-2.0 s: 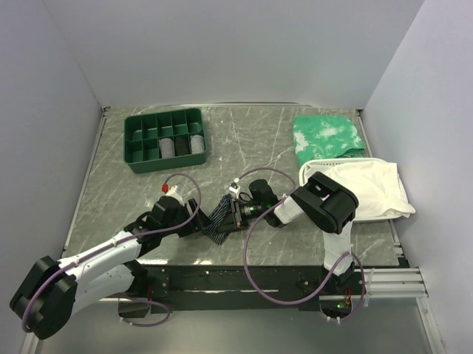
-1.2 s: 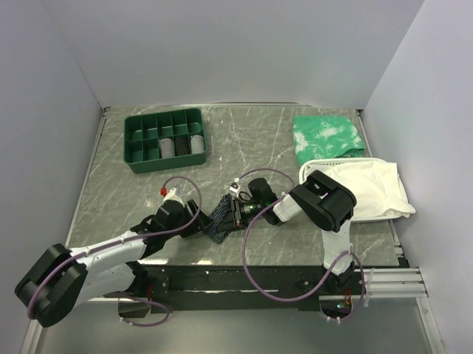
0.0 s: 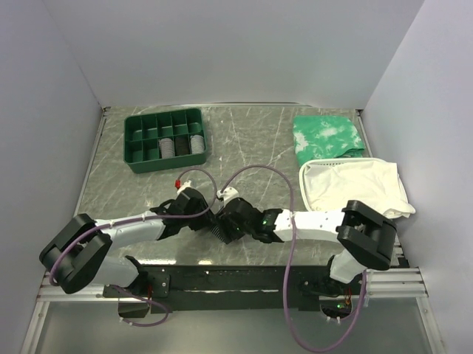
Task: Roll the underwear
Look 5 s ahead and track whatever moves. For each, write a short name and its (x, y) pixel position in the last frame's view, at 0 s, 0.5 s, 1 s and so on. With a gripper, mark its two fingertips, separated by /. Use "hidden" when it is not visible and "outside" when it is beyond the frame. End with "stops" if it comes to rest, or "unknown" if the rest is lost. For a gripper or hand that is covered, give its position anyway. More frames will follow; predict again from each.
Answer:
robot's left gripper: (211, 223)/(217, 220) (212, 223)/(219, 220) (212, 223)/(219, 220) (199, 222)/(211, 216) (195, 218)/(207, 211) (204, 220)/(217, 215) (206, 227)/(219, 221) (209, 222)/(219, 216) (213, 220)/(217, 218) (215, 215)/(220, 213) (219, 220)/(224, 218)
robot's right gripper: (221, 234)/(234, 225) (219, 235)/(232, 225) (222, 233)/(225, 230) (223, 233)/(224, 232) (227, 230)/(229, 230) (227, 230)/(228, 230) (226, 229)/(227, 230) (226, 229)/(227, 230) (225, 228)/(232, 228) (230, 224)/(244, 216) (220, 237)/(233, 226)

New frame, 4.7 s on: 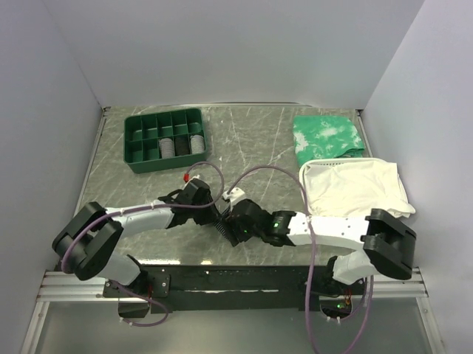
navy striped underwear: (233, 218) (236, 216) (236, 216) (236, 216) (226, 222) (224, 223) (225, 221) (226, 221) stops
robot's left gripper: (217, 219)/(222, 217) (220, 220)/(225, 218) (220, 220)/(225, 218) (219, 220)/(225, 216) (192, 208)/(205, 198) (184, 215)/(198, 205) (200, 216)/(213, 210) (203, 223)/(217, 216) (207, 227)/(220, 219) (205, 224)/(217, 215) (214, 220)/(222, 215)
robot's right gripper: (226, 235)/(240, 225) (220, 238)/(233, 226) (222, 238)/(234, 228) (227, 232)/(231, 229) (218, 237)/(222, 234) (221, 232)/(224, 230) (221, 230)/(223, 230) (221, 228)/(223, 228) (223, 227)/(225, 228) stops

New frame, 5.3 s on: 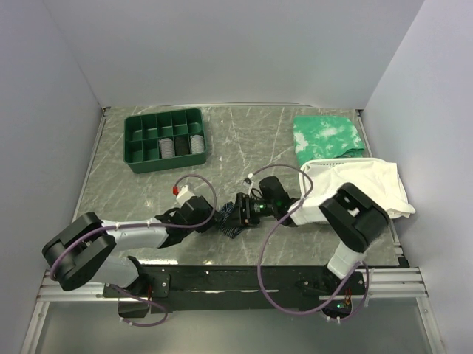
robot's left gripper: (215, 221)/(222, 216) (221, 220)/(228, 216) (223, 221)/(230, 218) (223, 222)/(230, 218) (223, 222)/(230, 218) (220, 222)/(229, 217) (206, 216)/(219, 207) (210, 218)/(223, 211) (217, 225)/(230, 218) (221, 222)/(234, 215) (228, 219)/(231, 216)
robot's right gripper: (223, 225)/(232, 226) (233, 226)/(247, 219) (231, 232)/(244, 223) (229, 234)/(242, 225) (231, 235)/(241, 228) (232, 234)/(237, 231) (235, 234)/(239, 233) stops

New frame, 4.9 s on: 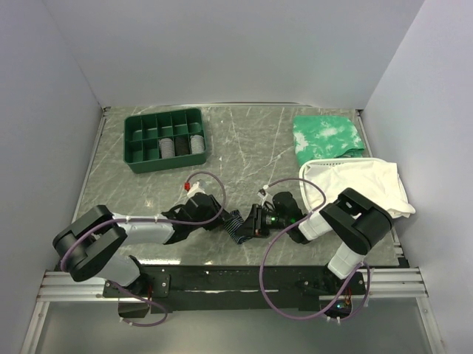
navy striped underwear: (237, 227) (234, 225) (226, 224) (222, 223) (219, 223) (218, 223) (218, 224) (214, 230) stops
robot's left gripper: (227, 219)/(232, 216) (228, 215)/(231, 214) (215, 215)/(217, 214) (212, 216)/(215, 214) (212, 215)/(214, 214) (211, 215)/(214, 214) (209, 216)/(212, 215) (196, 219)/(210, 210) (193, 222)/(206, 213) (202, 227)/(214, 218) (201, 226)/(212, 217)
robot's right gripper: (236, 232)/(239, 233) (236, 214)/(250, 211) (237, 229)/(253, 221) (221, 236)/(236, 223) (218, 236)/(233, 222) (216, 236)/(229, 225) (219, 234)/(224, 230) (216, 240)/(221, 236) (217, 236)/(222, 235) stops

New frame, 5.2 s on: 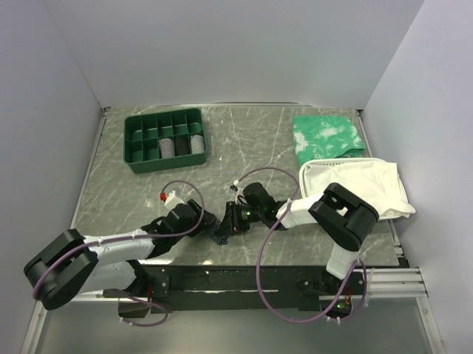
navy striped underwear: (216, 229) (219, 229) (225, 227) (223, 226) (222, 225) (221, 225) (223, 224) (226, 216) (228, 198) (226, 195) (223, 183)
robot's left gripper: (205, 223)/(214, 216) (209, 220)/(216, 216) (216, 218)/(223, 215) (216, 219)/(223, 216) (215, 219)/(221, 216) (214, 219)/(220, 215) (209, 218)/(220, 212) (178, 190)/(196, 175) (137, 157)/(152, 138) (135, 147)/(150, 131) (142, 156)/(155, 140)
robot's right gripper: (217, 234)/(221, 234) (222, 233)/(232, 231) (228, 233)/(241, 224) (220, 234)/(233, 223) (216, 236)/(228, 226) (216, 237)/(228, 228) (219, 233)/(223, 230) (228, 231)/(233, 228) (232, 207)/(237, 205) (229, 205)/(235, 203) (226, 195)/(232, 192)

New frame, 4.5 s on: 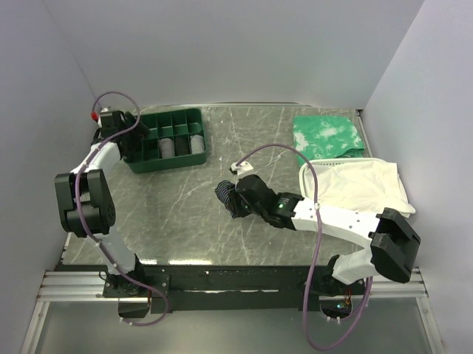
navy striped underwear: (226, 195) (222, 182) (225, 176) (223, 163) (211, 160) (199, 166) (196, 170) (196, 171) (197, 173) stops
green divided organizer tray: (165, 139) (164, 142) (185, 148) (202, 155) (209, 158) (209, 158) (209, 158) (209, 158) (209, 158) (207, 158) (205, 159)
robot's left gripper: (135, 148)/(150, 132) (143, 158)/(156, 142) (163, 167)/(178, 154) (187, 174)/(204, 160) (155, 156)/(172, 139) (143, 161)/(159, 144) (142, 164)/(157, 146) (142, 166)/(157, 149) stops
robot's right gripper: (230, 205)/(235, 203) (226, 193)/(231, 191) (228, 187)/(233, 185) (232, 181)/(238, 179) (213, 163)/(218, 162) (202, 170)/(207, 169) (199, 174)/(204, 172) stops

